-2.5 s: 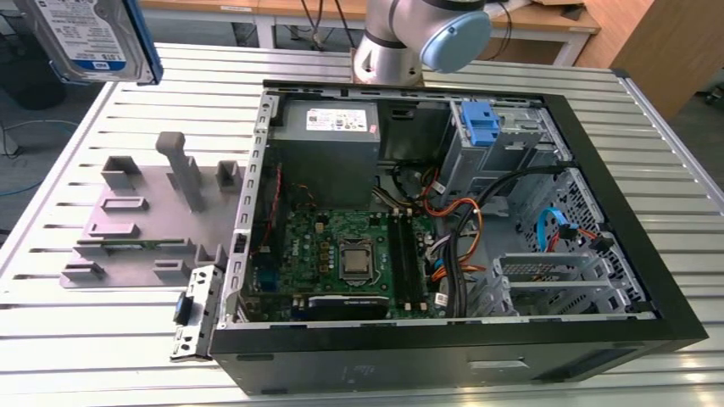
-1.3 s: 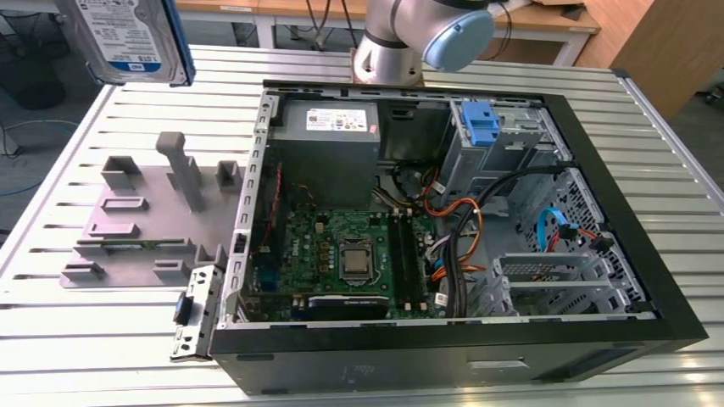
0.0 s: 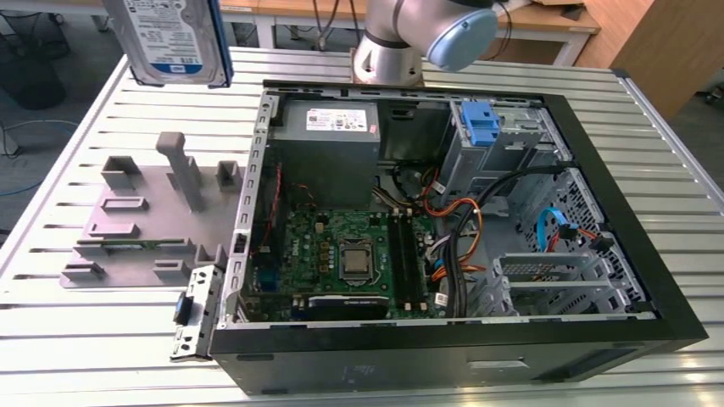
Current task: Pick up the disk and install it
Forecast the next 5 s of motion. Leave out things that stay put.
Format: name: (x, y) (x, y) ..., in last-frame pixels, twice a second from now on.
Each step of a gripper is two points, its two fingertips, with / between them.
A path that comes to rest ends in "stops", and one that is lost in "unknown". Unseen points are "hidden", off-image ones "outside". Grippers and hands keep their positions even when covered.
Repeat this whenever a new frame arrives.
hard disk in blue caddy: (169, 23) (185, 23) (202, 24) (221, 24) (239, 24) (258, 25) (277, 25) (294, 25) (312, 26) (329, 26) (348, 27)

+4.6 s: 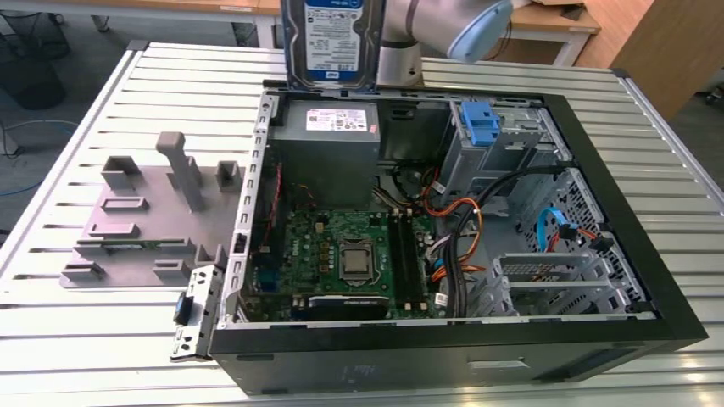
hard disk in blue caddy: (333, 26) (351, 27) (368, 27) (384, 27) (398, 28) (400, 29) (402, 31) (404, 33) (405, 36) (406, 40) (408, 44)

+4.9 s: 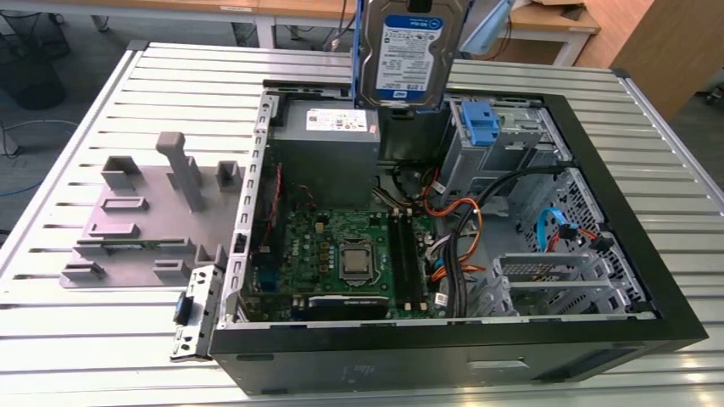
hard disk in blue caddy: (407, 43) (409, 47) (409, 50) (411, 54) (412, 57) (413, 61) (414, 64) (416, 68) (417, 71) (418, 75) (420, 79)
black robot gripper: (420, 10)/(417, 1) (421, 14)/(419, 4) (422, 17)/(420, 7) (423, 21)/(420, 11) (423, 24)/(421, 14) (424, 28)/(422, 17) (426, 31)/(423, 20) (427, 36)/(424, 24) (428, 40)/(425, 29) (429, 44)/(426, 33) (430, 49)/(428, 37)

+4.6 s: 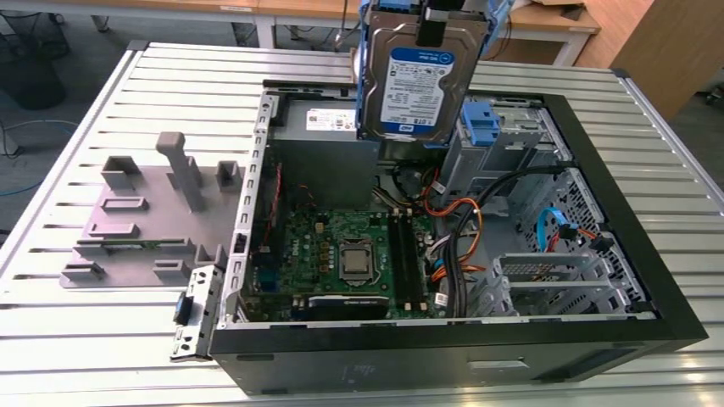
hard disk in blue caddy: (419, 76) (420, 80) (422, 84) (424, 88) (426, 92) (427, 97) (428, 101) (429, 105) (431, 108) (433, 113) (435, 118)
black robot gripper: (429, 45)/(427, 34) (430, 50)/(428, 38) (432, 54)/(430, 42) (434, 58)/(431, 46) (436, 63)/(434, 51) (437, 68)/(435, 56) (438, 73)/(436, 60) (439, 77)/(437, 64) (441, 82)/(438, 68) (443, 87)/(440, 73) (444, 92)/(441, 78)

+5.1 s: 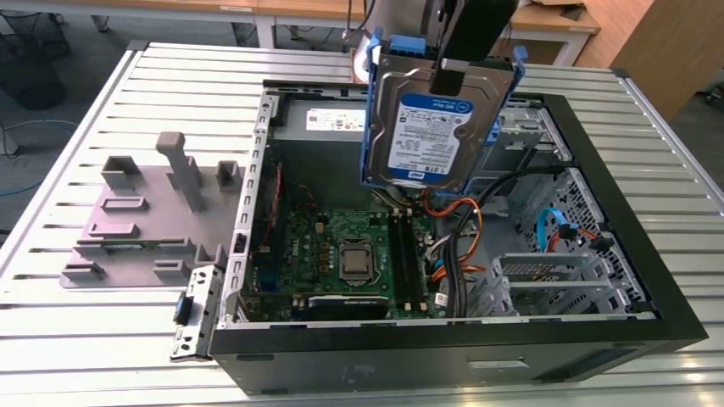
hard disk in blue caddy: (436, 119) (437, 124) (439, 130) (440, 135) (442, 137) (443, 138) (446, 140) stops
black robot gripper: (445, 93)/(441, 79) (447, 99)/(443, 85) (449, 106)/(445, 91) (451, 111)/(447, 96) (452, 114)/(448, 99) (453, 115)/(449, 101) (454, 116)/(451, 101) (456, 117)/(453, 102) stops

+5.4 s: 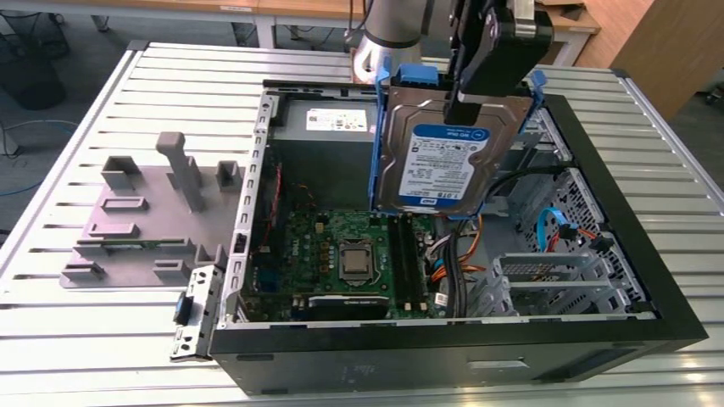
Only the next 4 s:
hard disk in blue caddy: (450, 147) (450, 147) (449, 147) (447, 147) (455, 148) (468, 150) (481, 152) (494, 156) (501, 163)
black robot gripper: (459, 123)/(456, 109) (459, 123)/(456, 109) (458, 123)/(455, 109) (457, 123)/(454, 109) (467, 124)/(464, 109) (482, 125)/(477, 110) (498, 128)/(493, 113) (513, 133)/(509, 118) (522, 140)/(517, 125)

